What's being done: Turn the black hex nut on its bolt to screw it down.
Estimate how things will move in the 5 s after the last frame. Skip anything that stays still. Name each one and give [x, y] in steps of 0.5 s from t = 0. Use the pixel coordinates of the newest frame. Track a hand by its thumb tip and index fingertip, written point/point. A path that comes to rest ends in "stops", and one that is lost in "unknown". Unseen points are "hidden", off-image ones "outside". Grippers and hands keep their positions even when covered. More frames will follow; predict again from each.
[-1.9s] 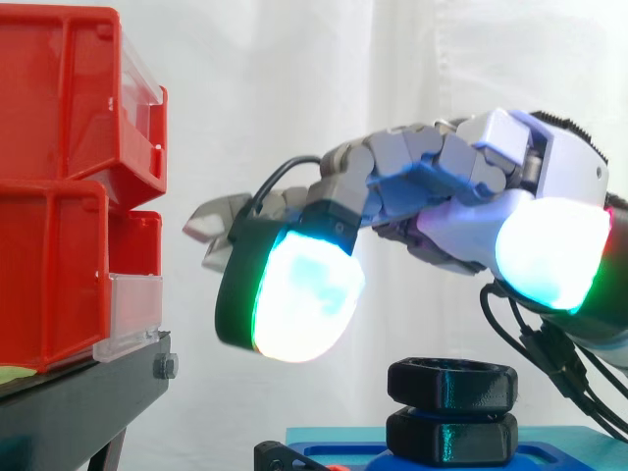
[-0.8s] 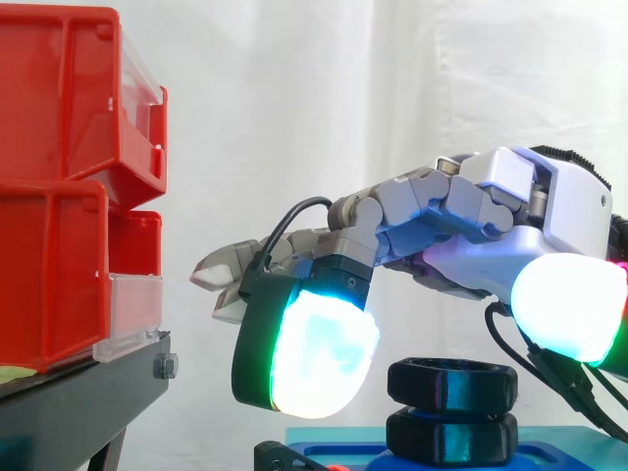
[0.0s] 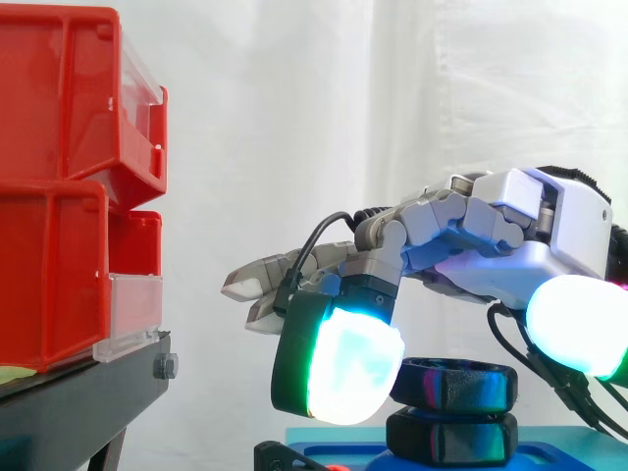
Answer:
five-fingered robot hand: [538, 321]/[351, 408] [535, 324]/[361, 402] [536, 323]/[366, 387] [538, 324]/[373, 373] [546, 310]/[394, 355] [534, 227]/[384, 286] [508, 197]/[342, 267] [494, 198]/[316, 281] [489, 202]/[303, 299] [484, 203]/[290, 310] [493, 216]/[290, 336]

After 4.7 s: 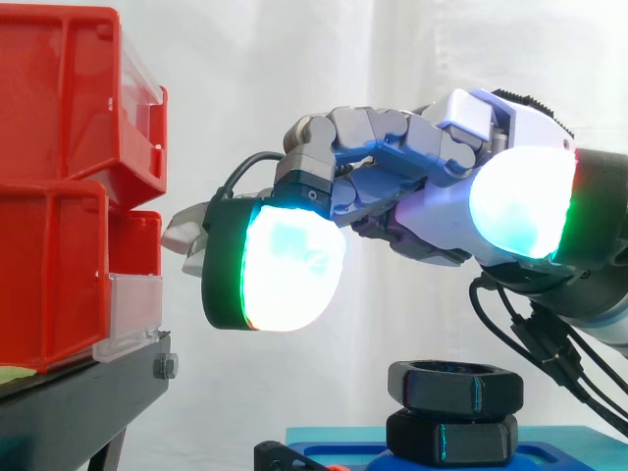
five-fingered robot hand: [482, 203]/[286, 315] [501, 224]/[293, 350] [514, 244]/[298, 380] [502, 254]/[291, 390] [519, 274]/[316, 408] [539, 293]/[342, 428] [544, 307]/[362, 427] [548, 324]/[376, 432] [557, 313]/[390, 409] [560, 300]/[389, 381] [556, 302]/[385, 371]

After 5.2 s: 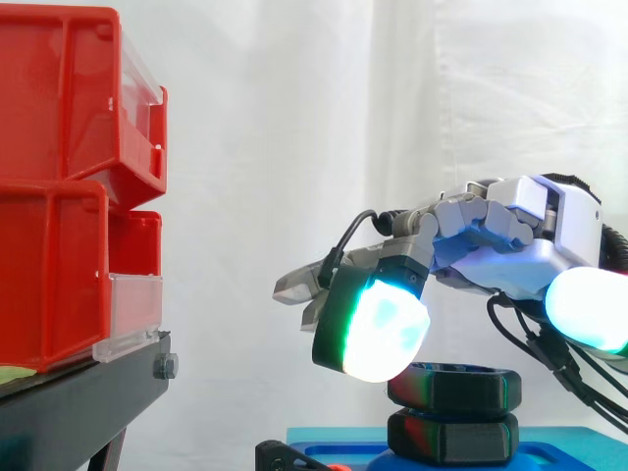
five-fingered robot hand: [554, 304]/[383, 368] [561, 299]/[400, 355] [568, 293]/[417, 342] [571, 236]/[425, 289] [552, 206]/[394, 281] [532, 251]/[359, 323] [521, 308]/[339, 372] [522, 347]/[338, 407] [520, 364]/[337, 423] [516, 371]/[339, 423] [535, 378]/[347, 422]

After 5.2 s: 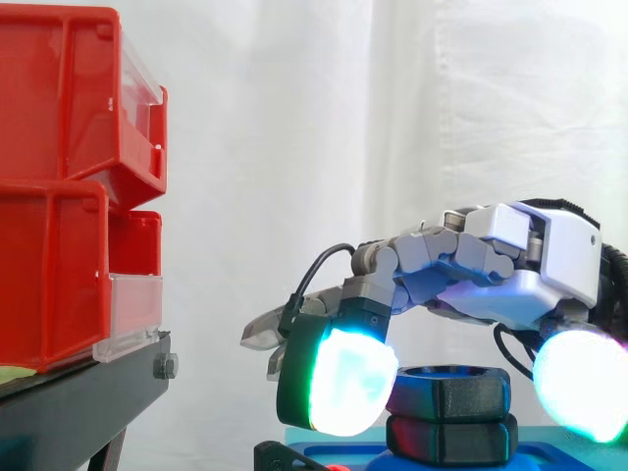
five-fingered robot hand: [546, 381]/[351, 421] [524, 415]/[358, 427] [519, 423]/[359, 426] [520, 419]/[357, 421] [521, 416]/[356, 415] [547, 370]/[354, 413] [563, 336]/[355, 411] [550, 367]/[357, 408] [528, 414]/[356, 407] [527, 413]/[354, 408] [533, 372]/[350, 388]

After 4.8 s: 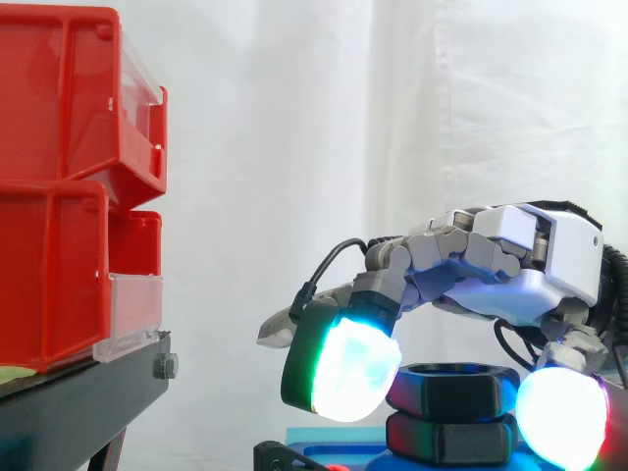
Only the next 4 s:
five-fingered robot hand: [527, 412]/[353, 408] [543, 313]/[344, 358] [552, 215]/[360, 281] [613, 250]/[431, 318] [601, 206]/[438, 287] [588, 163]/[446, 256] [574, 130]/[451, 230] [569, 107]/[451, 198] [560, 70]/[451, 168]

